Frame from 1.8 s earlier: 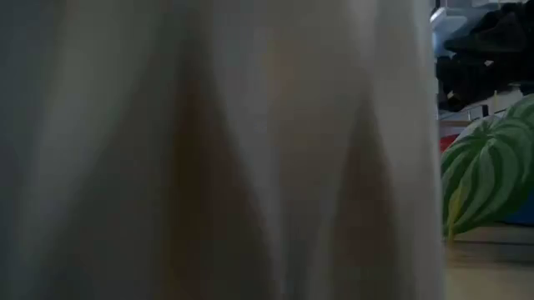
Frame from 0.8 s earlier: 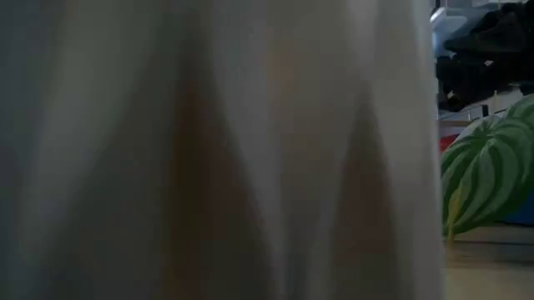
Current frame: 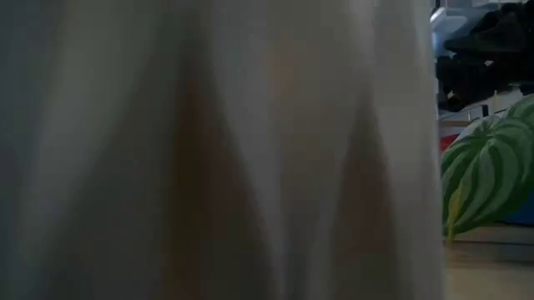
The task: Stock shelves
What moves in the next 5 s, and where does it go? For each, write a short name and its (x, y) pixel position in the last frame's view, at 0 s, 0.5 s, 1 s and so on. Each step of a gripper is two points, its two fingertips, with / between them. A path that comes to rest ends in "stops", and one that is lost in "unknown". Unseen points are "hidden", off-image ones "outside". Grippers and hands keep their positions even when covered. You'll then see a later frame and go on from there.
white textured plant pot: (213, 150) (213, 150) (213, 150) (213, 150) (213, 150) (213, 150) (209, 150) (208, 140) (202, 94) (227, 63) (330, 15)

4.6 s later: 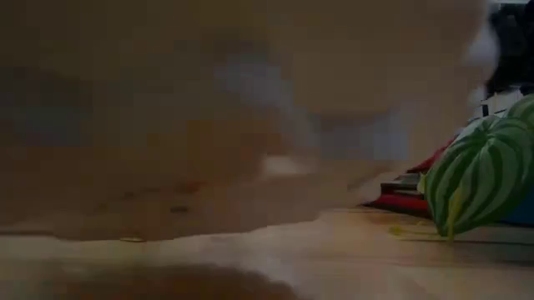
white textured plant pot: (234, 58) (355, 4) (361, 23) (357, 62) (352, 73) (357, 63) (343, 85) stops
black metal geometric book rack: hidden (102, 115) (102, 115) (113, 107) (115, 105) (104, 114) (109, 110) (111, 109) (108, 111) (105, 113) (104, 114)
left gripper: outside outside outside (329, 61)/(338, 54) (325, 68)/(335, 62) (331, 53)/(343, 46) (317, 76)/(327, 71) (318, 76)/(328, 70) (320, 67)/(332, 63) outside outside

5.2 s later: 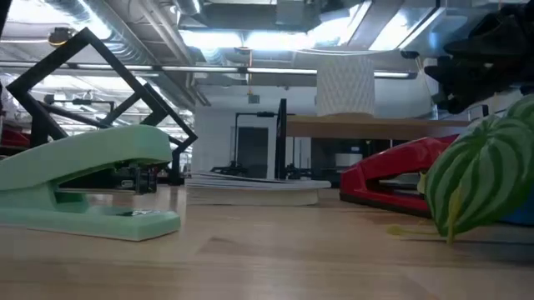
black metal geometric book rack: (104, 114) (104, 114) (104, 114) (104, 114) (104, 114) (106, 114) (118, 113) (135, 108) (144, 100) (139, 100) (146, 103)
left gripper: outside outside outside (108, 83)/(144, 79) (134, 97)/(176, 97) (142, 106)/(176, 105) (157, 101)/(179, 101) (154, 91)/(171, 94) (129, 68)/(151, 74) (88, 63)/(115, 68) (110, 69)/(144, 52)

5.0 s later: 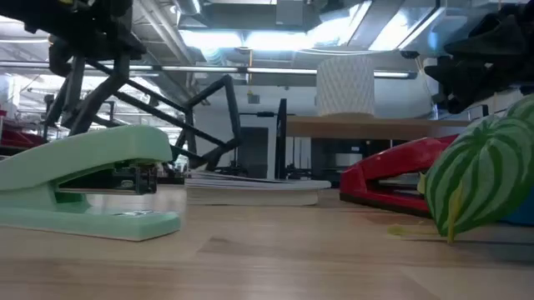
black metal geometric book rack: (146, 103) (156, 105) (155, 114) (154, 117) (153, 112) (151, 106) (153, 111) (155, 118) (153, 120) (149, 120) (148, 118)
left gripper: (110, 69)/(144, 52) (108, 69)/(139, 56) (106, 91)/(133, 77) (108, 91)/(133, 78) (108, 79)/(133, 67) (107, 67)/(133, 57) (103, 76)/(128, 65) (99, 90)/(120, 79) (110, 97)/(123, 80) (107, 83)/(118, 63) outside

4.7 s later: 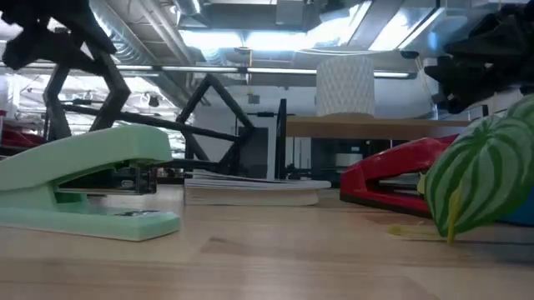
black metal geometric book rack: (148, 118) (148, 118) (148, 118) (148, 118) (148, 118) (148, 118) (163, 121) (170, 127) (170, 131) stops
left gripper: (105, 74)/(116, 52) outside outside (146, 42)/(157, 36) (146, 100)/(159, 98) (149, 120)/(160, 119) (168, 127)/(175, 125) (188, 132)/(195, 130) (197, 134)/(204, 132) (204, 136)/(210, 133) (195, 138)/(201, 136)

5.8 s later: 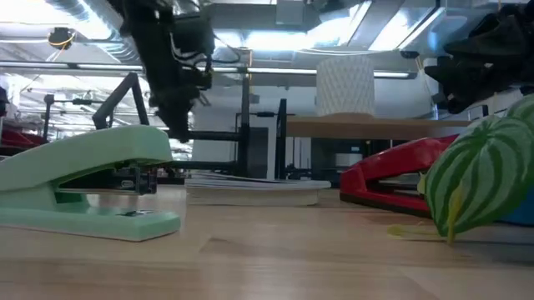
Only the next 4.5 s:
left gripper: (181, 142)/(187, 141) (181, 132)/(187, 129) (176, 121)/(183, 117) (155, 107)/(162, 101) (130, 110)/(139, 103) (138, 105)/(146, 99) stops
right gripper: (443, 47)/(424, 70) (443, 47)/(424, 70) (443, 47)/(424, 70) (443, 47)/(424, 70) (434, 30)/(416, 55) (427, 0)/(402, 22) (390, 2)/(378, 12) outside outside (356, 58)/(350, 68)

